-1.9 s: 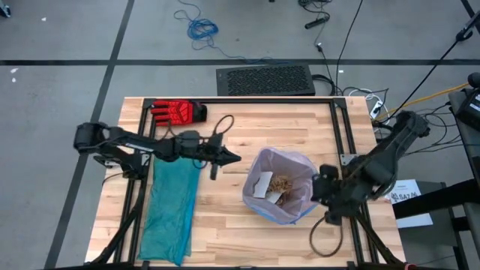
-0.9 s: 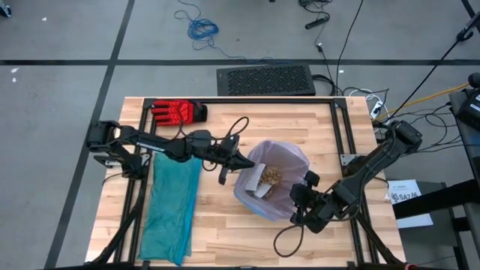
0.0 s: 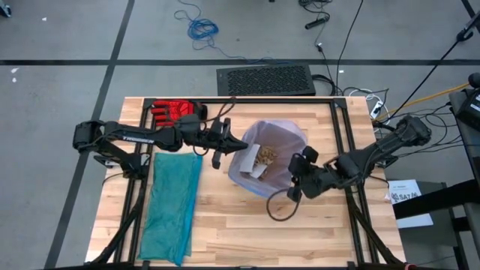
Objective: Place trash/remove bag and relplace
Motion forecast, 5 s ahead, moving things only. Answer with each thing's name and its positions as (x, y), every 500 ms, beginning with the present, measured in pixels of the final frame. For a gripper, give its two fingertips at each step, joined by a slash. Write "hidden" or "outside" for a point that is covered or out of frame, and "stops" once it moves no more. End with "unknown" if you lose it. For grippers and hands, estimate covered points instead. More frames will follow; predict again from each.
robot's left gripper: (251, 153)/(251, 153) (250, 154)/(250, 154) (246, 157)/(246, 157) (242, 156)/(242, 156) (239, 155)/(239, 155) (238, 160)/(238, 162) (236, 156)/(236, 163) (236, 156)/(236, 163) (233, 154)/(234, 160) (225, 148)/(226, 155) (225, 149)/(225, 155)
robot's right gripper: (280, 168)/(280, 168) (280, 167)/(280, 167) (283, 170)/(283, 170) (283, 171)/(283, 171) (283, 173)/(283, 171) (283, 173)/(284, 171) (284, 173)/(285, 170) (290, 168)/(291, 165) (299, 169)/(300, 166) (301, 180)/(303, 169) (300, 166)/(301, 164)

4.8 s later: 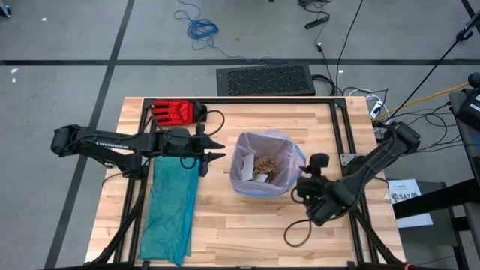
lavender trash bag: (266, 164) (266, 164) (265, 158) (261, 156) (255, 156) (253, 156) (253, 156) (253, 156) (256, 156) stops
robot's left gripper: (225, 149)/(225, 155) (224, 149)/(225, 156) (223, 156)/(223, 162) (219, 176)/(219, 177) (217, 165)/(217, 165) (215, 148)/(215, 148) (223, 150)/(223, 150) (237, 152)/(237, 154) (243, 151)/(242, 153) (241, 149)/(241, 149) (234, 137)/(234, 137)
robot's right gripper: (299, 174)/(300, 166) (300, 162)/(300, 162) (291, 140)/(291, 140) (285, 139)/(285, 139) (263, 151)/(263, 151) (266, 158)/(266, 158) (266, 161)/(265, 155) (265, 161)/(265, 155) (265, 161)/(265, 155) (268, 161)/(268, 155) (273, 156)/(273, 150)

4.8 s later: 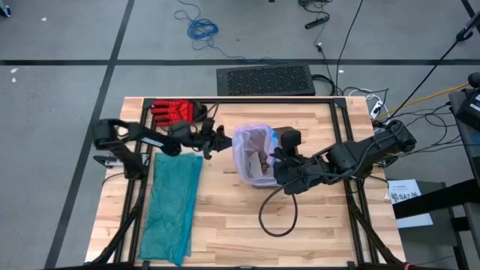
lavender trash bag: (257, 154) (262, 154) (266, 154) (266, 154) (266, 154) (264, 151) (261, 150) (259, 148) (254, 146) (250, 144) (248, 144)
brown trash bin: (268, 158) (268, 158) (268, 158) (268, 158) (268, 158) (268, 158) (268, 158) (268, 157) (265, 157) (260, 155) (257, 154)
robot's left gripper: (237, 143)/(237, 143) (229, 127)/(229, 127) (225, 125)/(225, 125) (240, 127)/(240, 129) (243, 131)/(243, 131) (235, 121)/(235, 121) (235, 126)/(235, 126) (233, 127)/(233, 127) (217, 119)/(217, 119) (208, 111)/(208, 111) (210, 114)/(210, 114)
robot's right gripper: (271, 160)/(271, 154) (275, 148)/(276, 142) (275, 151)/(276, 145) (274, 152)/(275, 145) (273, 152)/(274, 145) (273, 152)/(274, 144) (267, 149)/(272, 137) (269, 132)/(274, 119) (279, 143)/(283, 131) (288, 129)/(294, 116) (270, 114)/(274, 102)

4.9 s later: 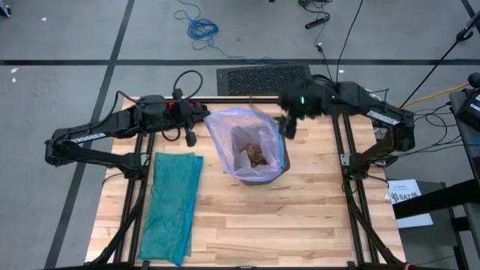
robot's left gripper: (210, 113)/(210, 113) (211, 116)/(211, 116) (210, 117)/(210, 117) (212, 123)/(212, 124) (214, 150)/(214, 156) (226, 170)/(227, 175) (235, 169)/(237, 173) (233, 171)/(233, 171) (221, 161)/(221, 161) (216, 176)/(216, 176) (217, 177)/(217, 177)
robot's right gripper: (274, 118)/(279, 105) (258, 117)/(260, 107) (249, 117)/(249, 117) (250, 113)/(250, 113) (252, 109)/(252, 109) (253, 110)/(253, 110) (253, 110)/(253, 110) (253, 110)/(253, 110) (255, 114)/(255, 114) stops

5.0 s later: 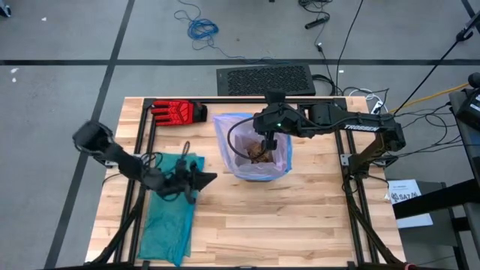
lavender trash bag: (254, 146) (254, 146) (253, 144) (251, 139) (249, 134) (250, 131) (254, 132) (257, 133) (256, 133) (252, 134) (245, 135)
brown trash bin: (259, 151) (259, 151) (260, 151) (260, 151) (260, 151) (260, 151) (261, 151) (261, 151) (259, 151) (251, 151) (240, 150)
robot's left gripper: (217, 177)/(217, 177) (234, 176)/(234, 178) (236, 173)/(236, 175) (231, 179)/(231, 179) (211, 149)/(211, 149) (211, 136)/(211, 136) (216, 140)/(216, 140) (216, 140)/(216, 140) (213, 139)/(213, 139) (211, 138)/(211, 138) (207, 135)/(207, 135)
robot's right gripper: (255, 117)/(255, 117) (255, 117)/(255, 117) (255, 117)/(255, 117) (256, 116)/(256, 116) (260, 99)/(260, 99) (266, 115)/(266, 115) (272, 100)/(273, 98) (292, 110)/(295, 105) (304, 154)/(304, 154) (270, 168)/(270, 168) (258, 188)/(257, 186)

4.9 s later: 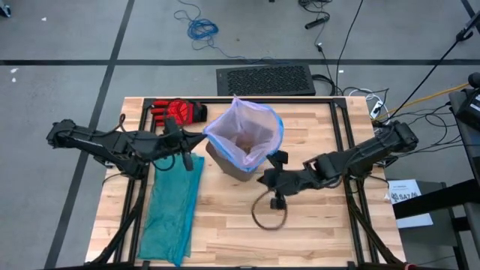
robot's left gripper: (207, 135)/(207, 135) (207, 135)/(207, 135) (207, 135)/(207, 135) (209, 139)/(209, 139) (209, 150)/(209, 151) (204, 143)/(206, 155) (202, 137)/(206, 148) (197, 123)/(203, 134) (206, 128)/(206, 129) (206, 129)/(206, 129) (202, 123)/(205, 128)
robot's right gripper: (258, 181)/(258, 181) (255, 184)/(255, 173) (249, 165)/(249, 163) (247, 147)/(247, 147) (247, 136)/(247, 136) (251, 131)/(251, 131) (252, 127)/(252, 127) (252, 134)/(252, 134) stops

